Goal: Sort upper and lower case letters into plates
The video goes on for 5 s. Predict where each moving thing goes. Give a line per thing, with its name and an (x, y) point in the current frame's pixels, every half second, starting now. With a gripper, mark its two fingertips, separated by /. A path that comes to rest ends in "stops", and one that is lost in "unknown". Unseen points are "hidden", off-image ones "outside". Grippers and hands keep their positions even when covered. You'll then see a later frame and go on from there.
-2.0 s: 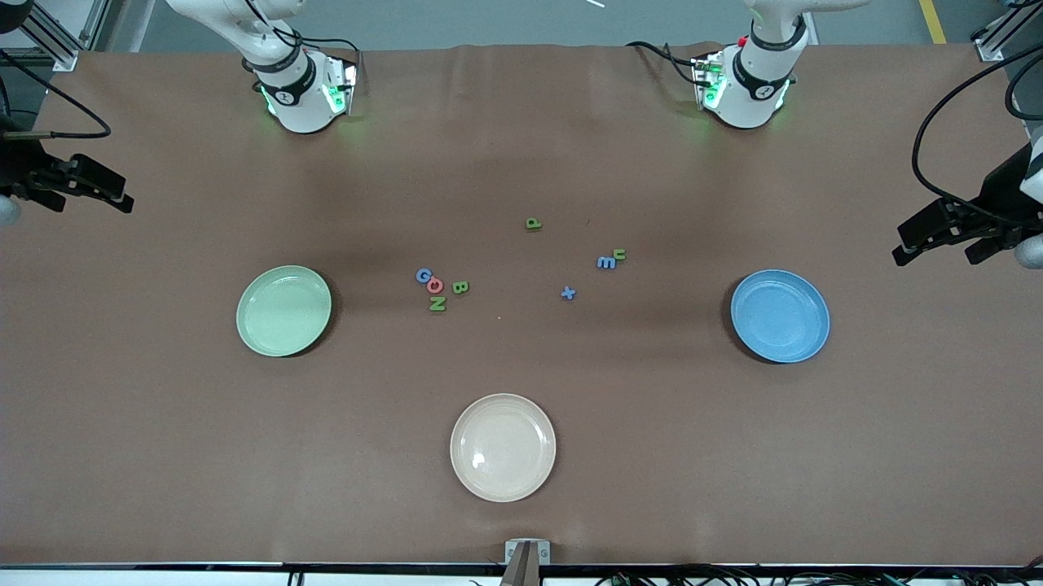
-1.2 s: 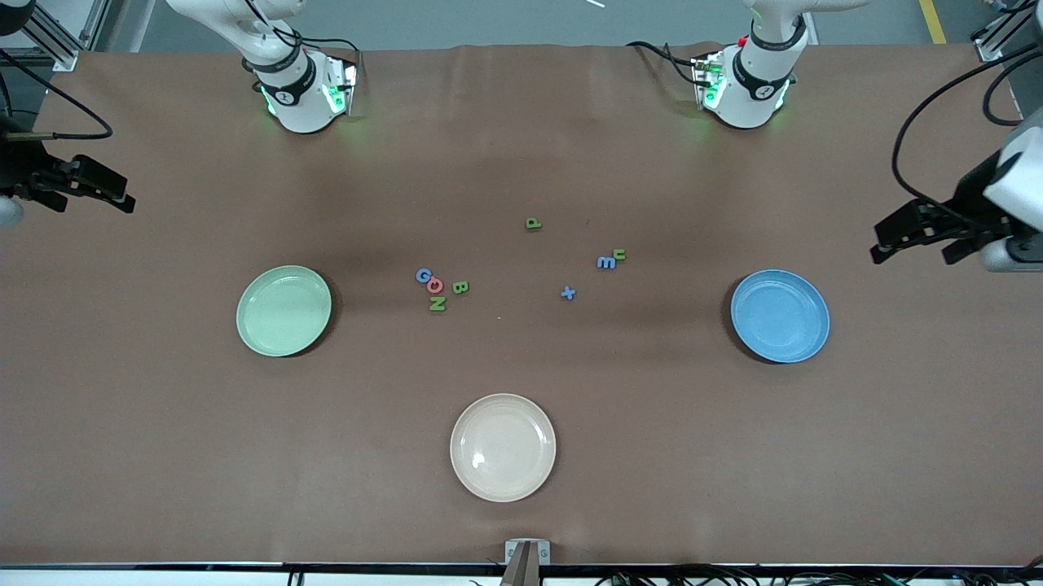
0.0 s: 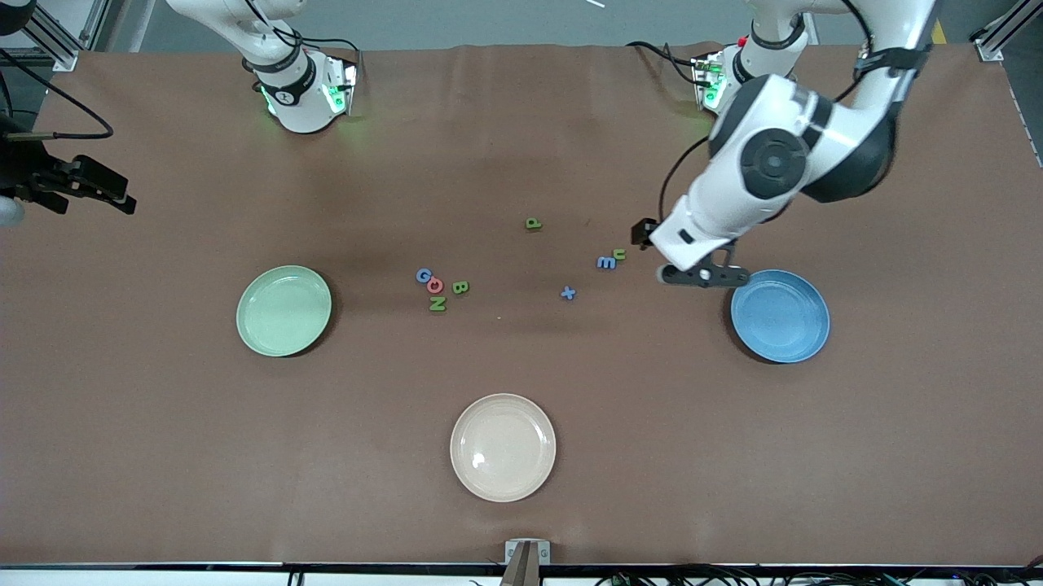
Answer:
robot's left gripper: (646, 246)/(697, 249) (614, 239)/(660, 240) (610, 238)/(654, 240) (594, 241)/(635, 243) (603, 247)/(643, 250) (607, 254)/(646, 256) (607, 254)/(643, 258) (612, 257)/(636, 259) (617, 258)/(631, 259) (621, 260)/(633, 261) (650, 262)/(664, 262)
robot's right gripper: (69, 208)/(132, 208) (69, 208)/(132, 208) (68, 208)/(131, 208) (68, 208)/(131, 208) (68, 208)/(131, 208) (68, 208)/(131, 208) (80, 219)/(142, 219) (142, 281)/(195, 284) (286, 320)/(333, 329) (379, 319)/(422, 325) (404, 305)/(443, 308)

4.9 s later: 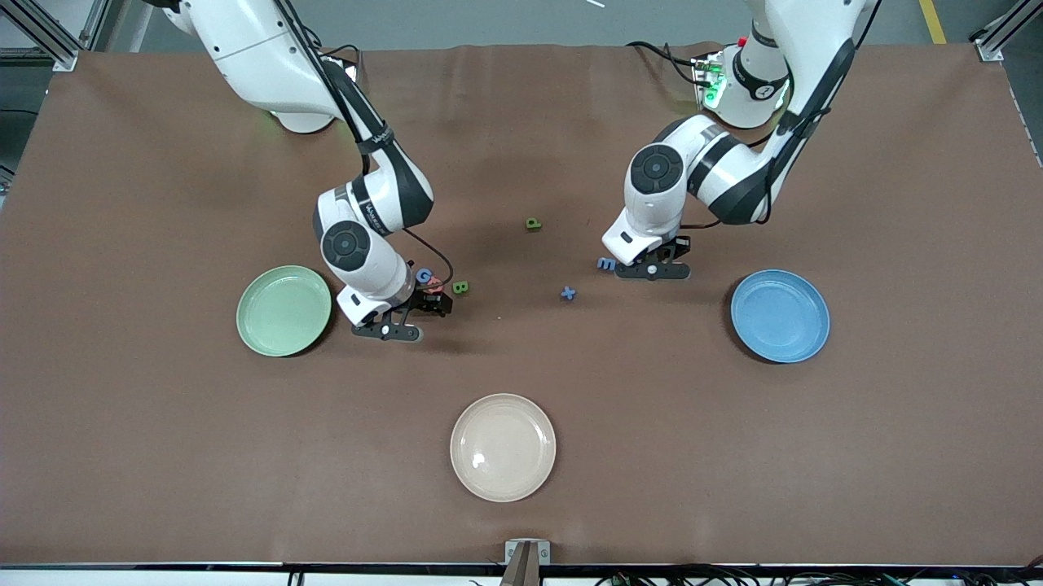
green uppercase letter N: hidden (437, 303) (437, 303) (437, 303) (437, 303) (437, 303) (428, 309) hidden hidden hidden (292, 295)
robot's left gripper: (644, 261)/(657, 262) (720, 282)/(734, 285) (778, 296)/(792, 299) (781, 305)/(794, 309) (776, 303)/(788, 307) (775, 302)/(787, 306) (771, 304)/(793, 311) (705, 277)/(749, 287) (601, 244)/(644, 255) (582, 256)/(623, 262) (585, 263)/(623, 268)
robot's right gripper: (402, 309)/(442, 312) (411, 300)/(448, 303) (405, 296)/(443, 300) (399, 301)/(437, 306) (414, 298)/(449, 302) (420, 304)/(446, 307) (423, 307)/(438, 309) (354, 330)/(370, 333) (284, 317)/(300, 319) (273, 298)/(288, 299) (276, 294)/(303, 294)

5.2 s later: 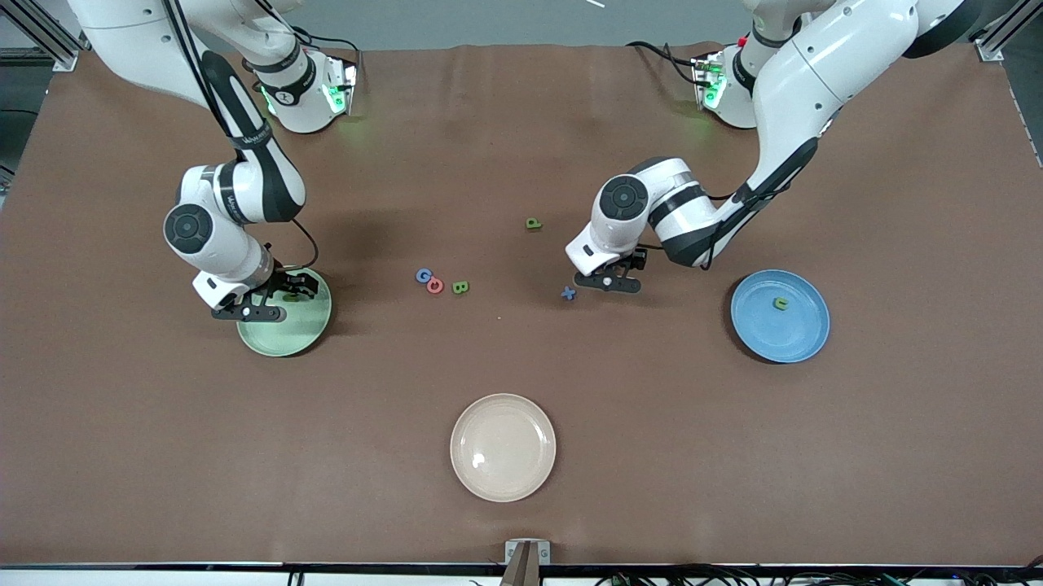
robot's left gripper: (586, 263)/(624, 268) (593, 264)/(626, 268) (593, 264)/(622, 268) (598, 266)/(615, 268) (606, 271)/(624, 273) (693, 282)/(713, 287) (768, 300)/(787, 308) (793, 314)/(811, 323) (792, 316)/(809, 325) (789, 317)/(807, 326) (774, 308)/(815, 328)
robot's right gripper: (272, 294)/(309, 294) (337, 287)/(377, 296) (379, 271)/(418, 282) (383, 278)/(420, 289) (384, 279)/(421, 291) (394, 274)/(431, 286) (395, 273)/(432, 285) (407, 272)/(435, 281) (413, 276)/(427, 280) (338, 304)/(353, 307) (290, 310)/(305, 312)

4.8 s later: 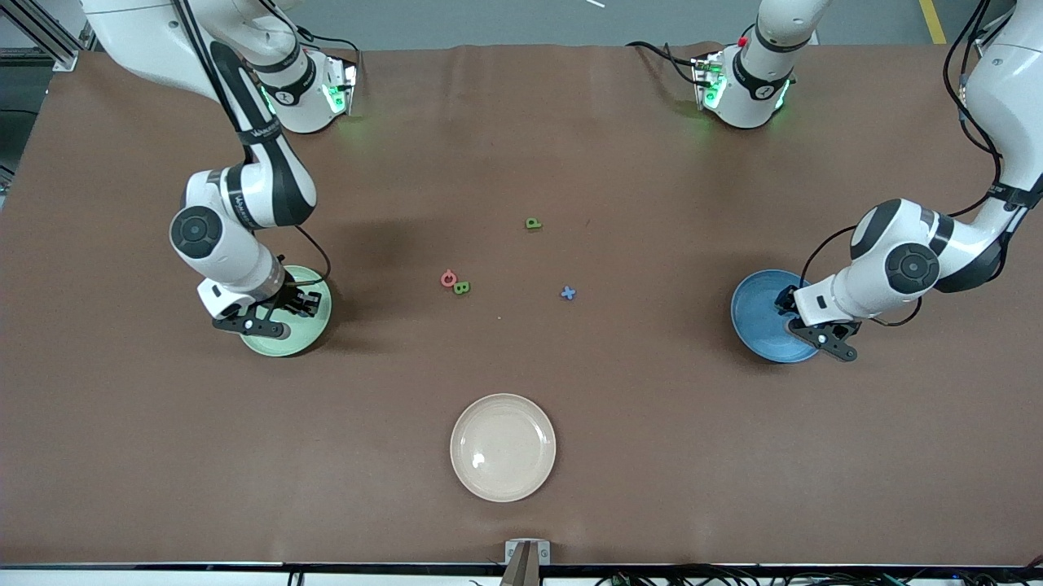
robot's left gripper: (784, 313)/(816, 330) (713, 288)/(758, 303) (598, 255)/(642, 261) (564, 270)/(606, 271) (551, 286)/(591, 285) (551, 292)/(584, 291) (552, 294)/(579, 293) (557, 294)/(575, 294) (559, 295)/(573, 294) (560, 298)/(575, 297) (602, 301)/(618, 301)
robot's right gripper: (295, 310)/(311, 312) (295, 306)/(310, 307) (296, 303)/(316, 306) (297, 294)/(338, 303) (372, 277)/(410, 293) (402, 279)/(436, 297) (418, 273)/(452, 290) (427, 267)/(461, 284) (436, 273)/(457, 284) (427, 284)/(442, 292) (348, 309)/(366, 314)

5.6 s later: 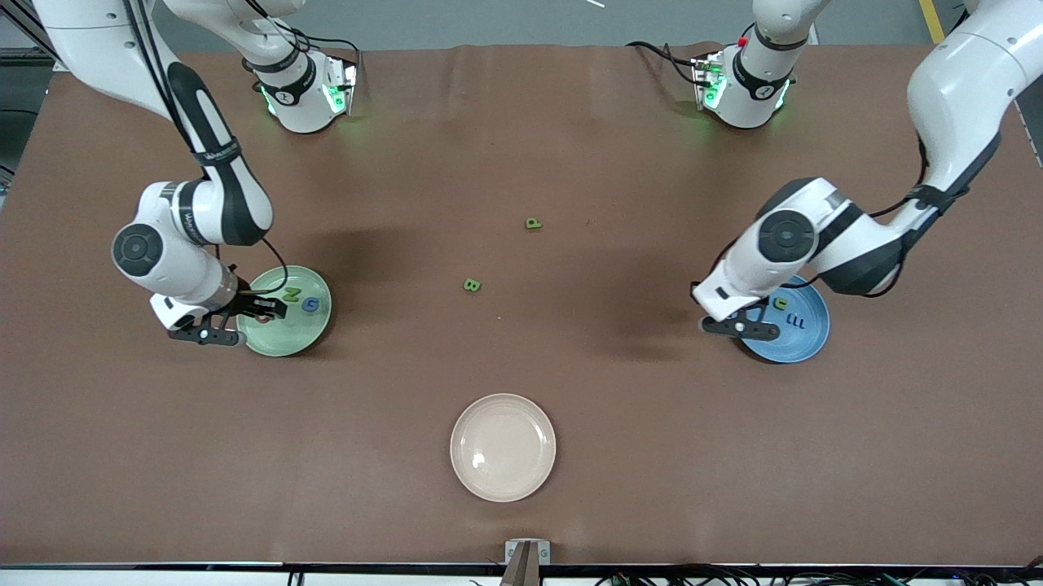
robot's left gripper: (708, 306)/(724, 308) (747, 309)/(763, 312) (754, 308)/(769, 311) (753, 305)/(768, 308) (745, 303)/(777, 310) (686, 281)/(729, 289) (598, 235)/(642, 235) (561, 224)/(603, 220) (537, 227)/(578, 221) (526, 225)/(566, 220) (517, 221)/(557, 216)
robot's right gripper: (255, 314)/(274, 316) (254, 316)/(272, 318) (247, 316)/(282, 319) (291, 298)/(332, 309) (397, 269)/(434, 286) (450, 266)/(484, 284) (457, 272)/(486, 286) (460, 277)/(486, 288) (467, 281)/(480, 287) (414, 300)/(428, 306) (317, 315)/(332, 319)

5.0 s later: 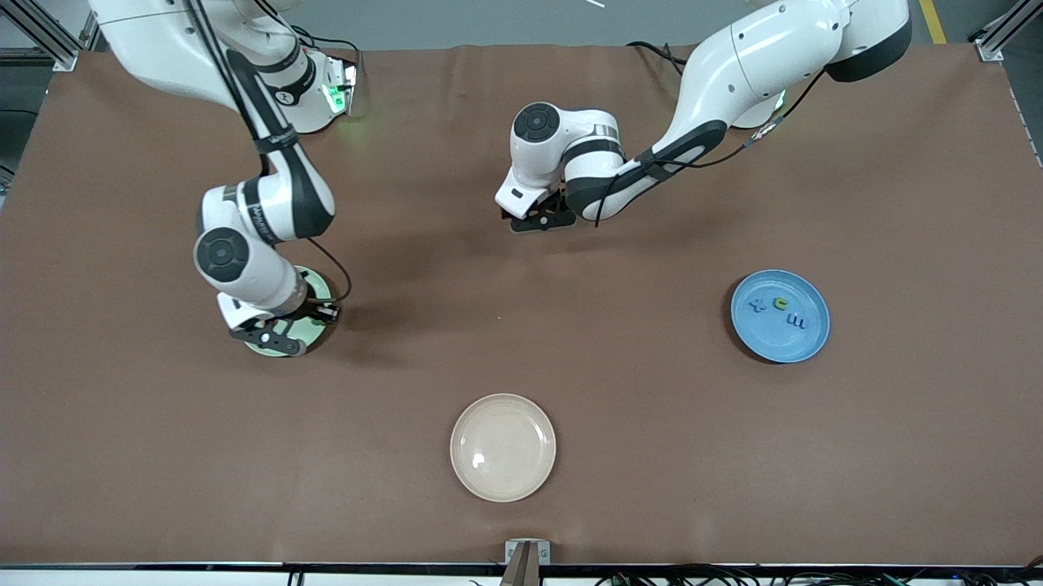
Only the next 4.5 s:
robot's left gripper: (517, 221)/(556, 216) (519, 225)/(556, 220) (520, 225)/(553, 220) (521, 228)/(549, 224) (523, 229)/(545, 226) (526, 229)/(541, 227) (527, 231)/(542, 229) (546, 234)/(563, 231) (612, 247)/(631, 247) (710, 273)/(729, 274)
robot's right gripper: (312, 315)/(328, 319) (265, 317)/(280, 320) (279, 318)/(294, 321) (267, 317)/(303, 324) (233, 299)/(279, 307) (139, 300)/(191, 309) (118, 293)/(174, 303) (101, 284)/(160, 293) (98, 274)/(157, 283) (98, 244)/(156, 253)

